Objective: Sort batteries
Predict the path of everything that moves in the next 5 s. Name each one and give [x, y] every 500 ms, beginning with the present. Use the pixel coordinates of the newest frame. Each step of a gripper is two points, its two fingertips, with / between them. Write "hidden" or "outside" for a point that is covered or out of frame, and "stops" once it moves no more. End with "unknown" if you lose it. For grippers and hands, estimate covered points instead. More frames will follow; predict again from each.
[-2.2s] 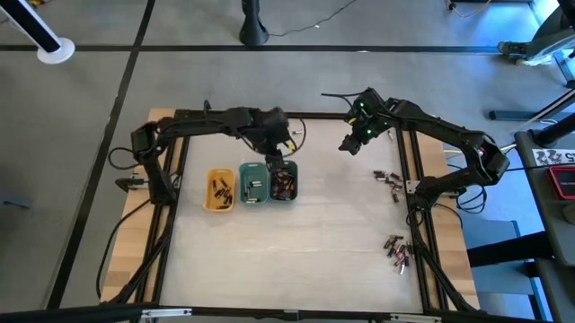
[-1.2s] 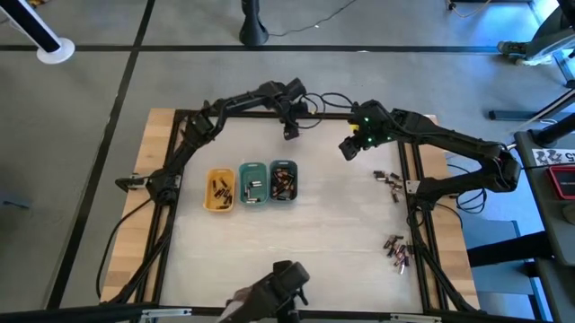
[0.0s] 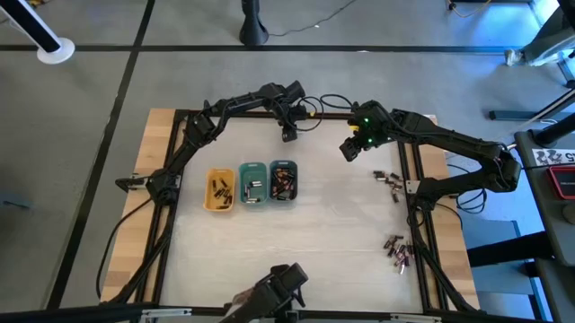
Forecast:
silver battery: [297, 133] [297, 133] hidden [268, 154] [258, 170] [255, 178] stops
robot's left gripper: [293, 134]/[294, 136] [293, 135]/[293, 136] [278, 136]/[278, 137] [268, 147]/[268, 148] [249, 172]/[250, 173] [250, 173]/[251, 175] [250, 176]/[250, 177] [250, 176]/[251, 182] [258, 152]/[261, 158] [254, 132]/[257, 139] [248, 121]/[251, 128]
robot's right gripper: [340, 148]/[346, 144] [340, 151]/[346, 146] [340, 151]/[346, 146] [339, 137]/[345, 132] [334, 118]/[339, 113] [334, 116]/[338, 113] [335, 116]/[339, 113] [335, 116]/[340, 111] [333, 112]/[337, 107] [353, 122]/[359, 117] [364, 139]/[370, 134]

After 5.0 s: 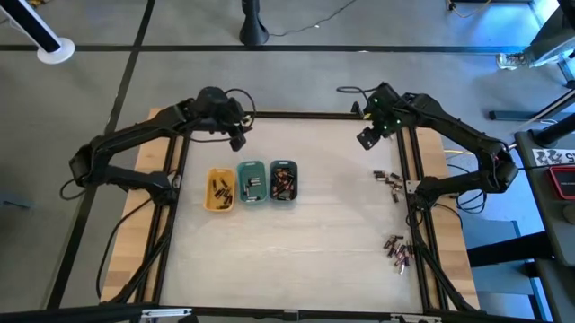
robot's left gripper: [248, 121]/[251, 128] [252, 110]/[254, 116] [255, 103]/[257, 110] stops
robot's right gripper: [364, 139]/[370, 134] [376, 159]/[384, 155] [378, 168]/[385, 164] [375, 169]/[382, 164] [374, 176]/[380, 170] [376, 196]/[381, 190] [380, 196]/[386, 189] [386, 201]/[395, 197] [382, 193]/[391, 189] [373, 176]/[380, 172] [371, 175]/[378, 171]

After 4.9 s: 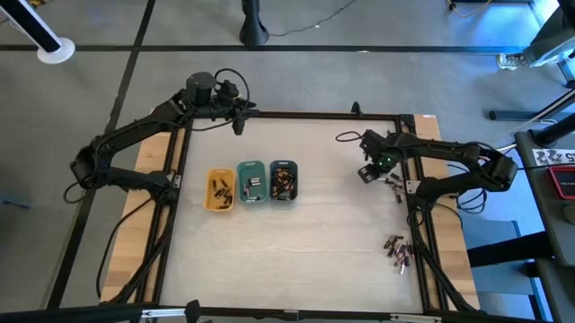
black and copper battery: hidden hidden [376, 159] hidden hidden hidden hidden hidden [282, 153] [273, 155] [274, 154]
robot's left gripper: [255, 105]/[258, 111] [255, 106]/[258, 111] [255, 105]/[258, 111] [255, 107]/[258, 112] [255, 108]/[258, 113] [255, 108]/[258, 112] [255, 108]/[258, 113] [256, 110]/[259, 115] [249, 138]/[251, 143] [266, 142]/[266, 147] [274, 145]/[276, 148]
robot's right gripper: [371, 174]/[378, 170] [372, 180]/[379, 174] [357, 163]/[363, 157] [371, 156]/[377, 150] [376, 160]/[380, 153] [377, 164]/[379, 157] [374, 160]/[374, 159] [328, 146]/[328, 146] [283, 156]/[283, 155] [274, 157]/[274, 157] [274, 156]/[273, 155]

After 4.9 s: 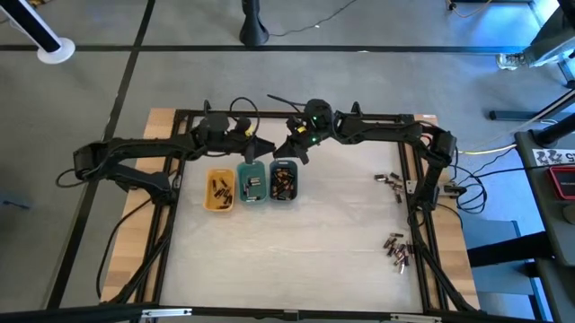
black and copper battery: [274, 154] [274, 153] [274, 151] [274, 150] [274, 150] [274, 150] hidden hidden hidden hidden [225, 188]
robot's left gripper: [275, 145]/[276, 148] [276, 146]/[277, 149] [275, 146]/[276, 149] [275, 147]/[276, 148] [275, 147]/[275, 148] [275, 147]/[276, 148] [274, 144]/[274, 144] [253, 148]/[253, 149] [225, 182]/[226, 183] [219, 188]/[220, 189] [221, 189]/[223, 190]
robot's right gripper: [274, 156]/[273, 155] [273, 154]/[273, 153] [272, 150]/[272, 150] [273, 149]/[273, 149] [273, 149]/[273, 149] [273, 150]/[273, 148] [276, 146]/[276, 142] [285, 142]/[285, 139] [286, 144]/[286, 141] stops

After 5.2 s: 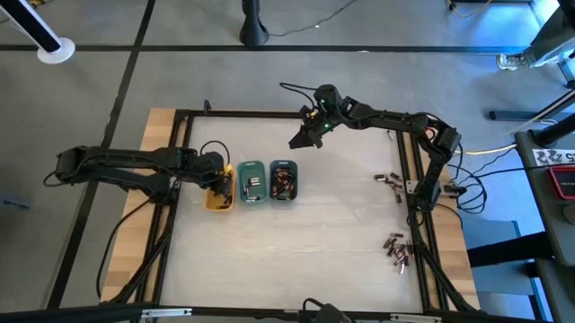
robot's left gripper: [219, 185]/[223, 186] [236, 164]/[241, 166] [247, 140]/[251, 141] stops
robot's right gripper: [290, 147]/[289, 144] [301, 139]/[301, 137] [334, 123]/[340, 118] [377, 123]/[384, 120] [385, 132]/[392, 126] [381, 133]/[388, 130] [381, 134]/[385, 132] [376, 139]/[381, 138] [376, 134]/[390, 131] [373, 127]/[384, 128] [377, 123]/[387, 125]

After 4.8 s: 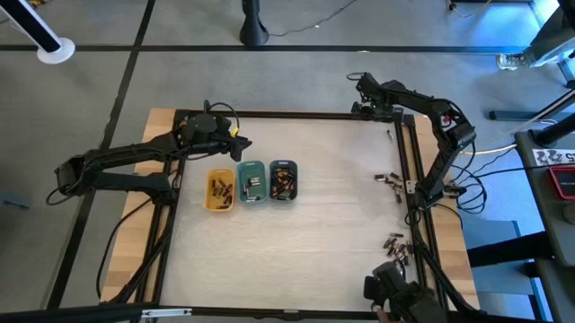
dark battery with silver end: [381, 178] [381, 178] [381, 178] [381, 178] hidden hidden hidden hidden hidden hidden [300, 156]
robot's right gripper: [370, 119]/[381, 121] [384, 120]/[384, 120] [383, 129]/[383, 128] [379, 163]/[380, 161] [381, 181]/[384, 172] [375, 181]/[379, 172] [376, 183]/[380, 175] [374, 184]/[378, 175] [374, 183]/[377, 178] [364, 175]/[365, 173] [317, 154]/[318, 152]

